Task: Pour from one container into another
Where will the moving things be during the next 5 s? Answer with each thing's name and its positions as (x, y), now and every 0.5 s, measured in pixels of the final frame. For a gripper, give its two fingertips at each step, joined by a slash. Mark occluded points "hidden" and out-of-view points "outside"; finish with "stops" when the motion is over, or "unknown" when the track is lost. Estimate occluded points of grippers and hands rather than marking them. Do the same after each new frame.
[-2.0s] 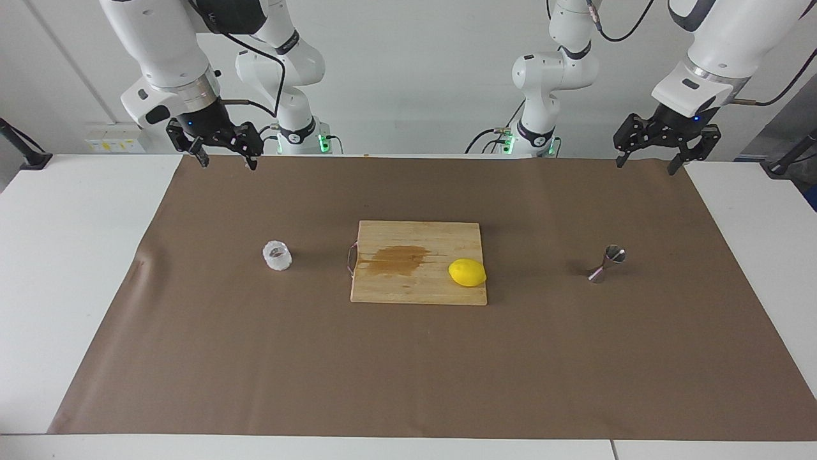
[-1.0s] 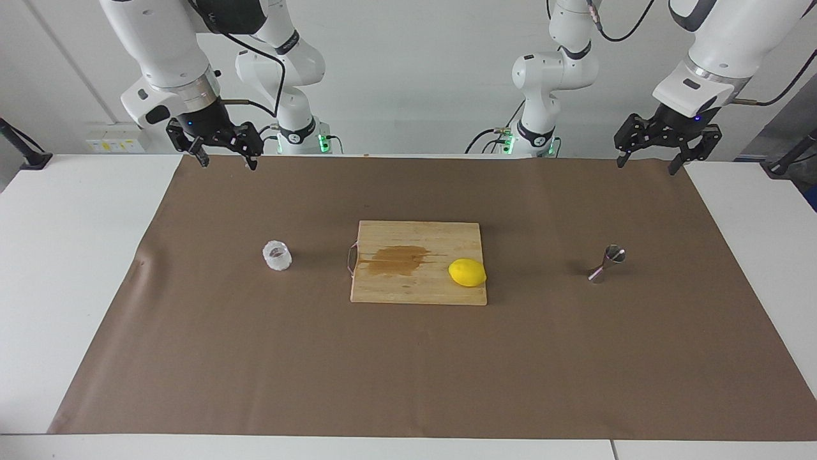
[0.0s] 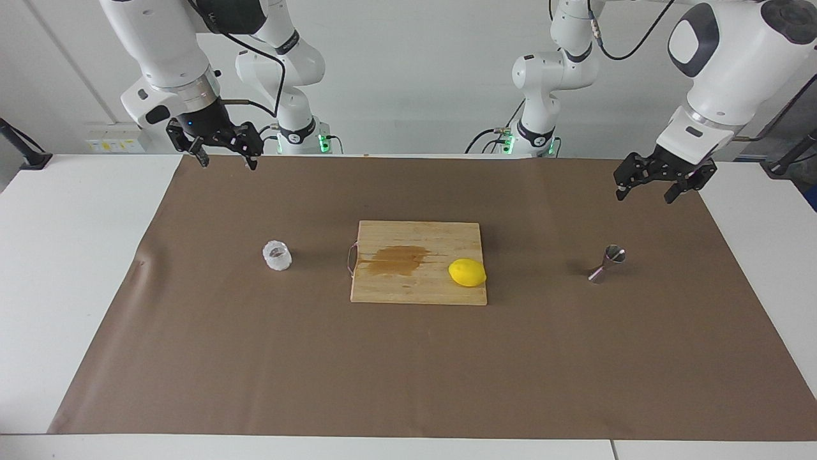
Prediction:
robot's left gripper: (623, 199)/(668, 201) (654, 221)/(689, 218) (675, 237)/(695, 228) (661, 255)/(669, 236) (653, 266)/(648, 241) (641, 268)/(629, 241) (635, 273)/(620, 243) (630, 272)/(614, 242) (626, 276)/(609, 245) (625, 275)/(608, 245) (620, 274)/(603, 244)

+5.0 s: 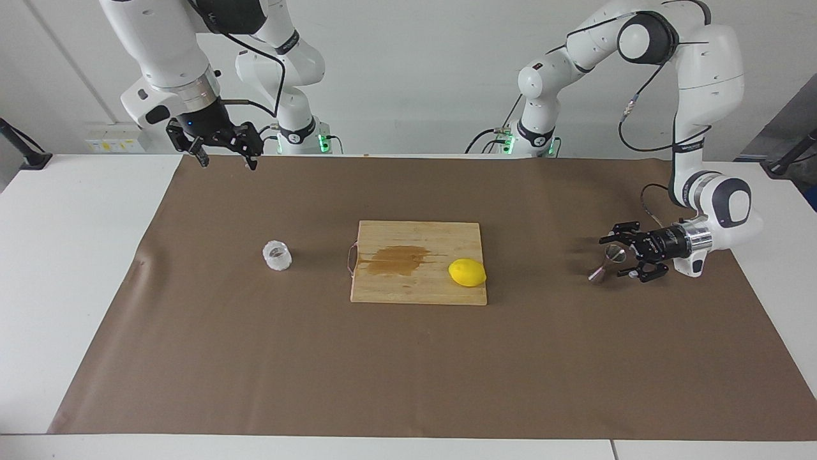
metal jigger: (606, 263) (606, 263) (606, 263) (605, 263) (604, 263) (601, 261) (595, 257) (567, 249) (514, 241) (484, 240) (452, 238)
robot's left gripper: (620, 274)/(603, 244) (619, 273)/(602, 244) (612, 268)/(601, 249) (610, 266)/(601, 251) (610, 266)/(602, 252) (610, 265)/(602, 250) (601, 259)/(592, 244) (568, 249)/(560, 233) (517, 242)/(509, 227) (471, 244)/(462, 229) (435, 240)/(425, 226)

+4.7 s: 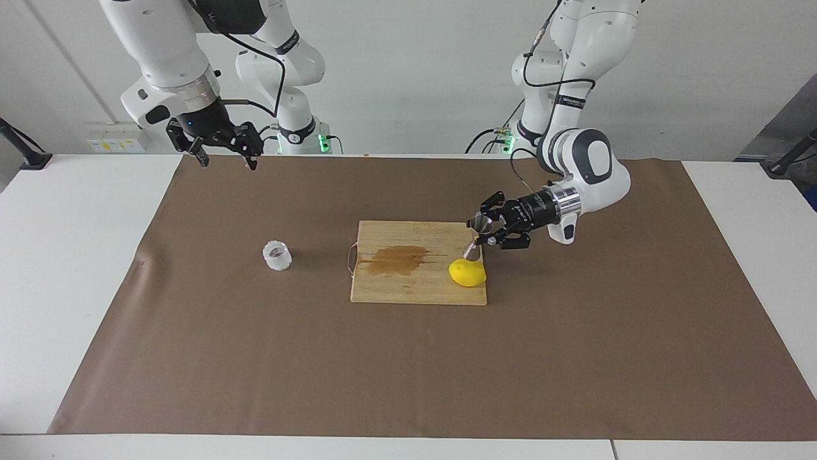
metal jigger: (475, 239) (433, 236) (416, 239) (410, 240) stops
robot's left gripper: (450, 242)/(441, 228) (425, 241)/(416, 228) (414, 244)/(405, 231) (409, 244)/(400, 232) (407, 244)/(398, 232) (407, 245)/(399, 233) (417, 250)/(399, 225) (425, 255)/(406, 231) (432, 252)/(416, 226) (450, 253)/(438, 226) (479, 255)/(471, 228)

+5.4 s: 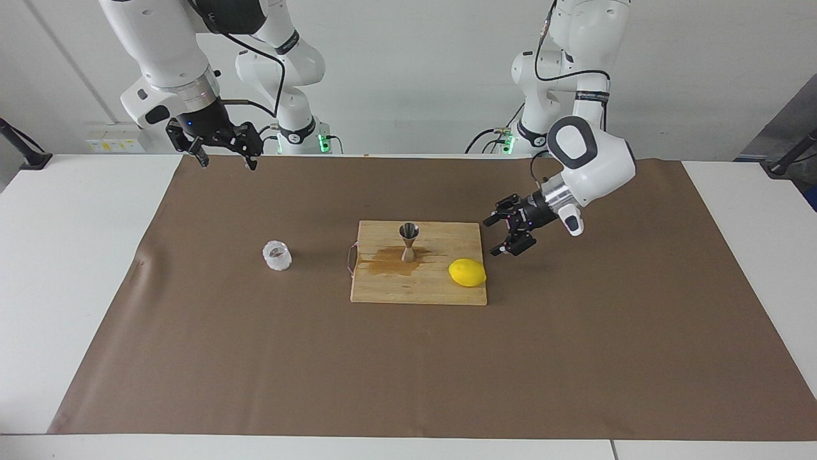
robot's left gripper: (517, 252)/(513, 225) (569, 243)/(570, 217) (597, 235)/(607, 211) (626, 227)/(646, 208) (641, 211)/(675, 205) (635, 197)/(680, 199) (619, 176)/(665, 180) (618, 167)/(664, 171) (617, 165)/(663, 169) (618, 165)/(665, 169) (623, 165)/(670, 170)
robot's right gripper: (208, 163)/(252, 166) (208, 163)/(253, 166) (212, 171)/(257, 170) (217, 188)/(260, 176) (232, 209)/(266, 185) (252, 240)/(274, 212) (257, 261)/(274, 232) (263, 266)/(277, 237) (267, 269)/(279, 241) stops

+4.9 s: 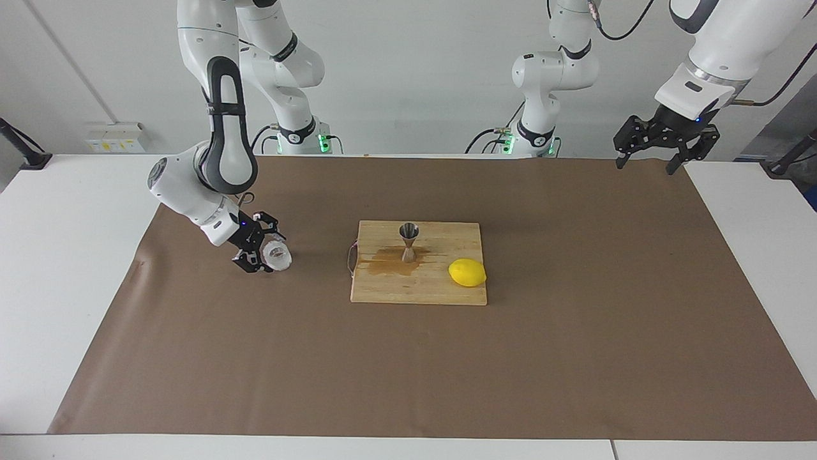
small clear glass: (277, 256) (277, 256) (277, 256) (282, 253) (291, 252) (305, 251) (330, 246) (351, 242) (378, 232) (388, 230) (385, 231)
robot's right gripper: (272, 270)/(284, 242) (273, 270)/(285, 242) (276, 268)/(286, 246) (280, 266)/(287, 250) (289, 267)/(295, 252) (311, 264)/(318, 249) (335, 259)/(341, 243) (358, 251)/(363, 235) (371, 245)/(374, 230) (380, 245)/(380, 230) (384, 244)/(381, 230)

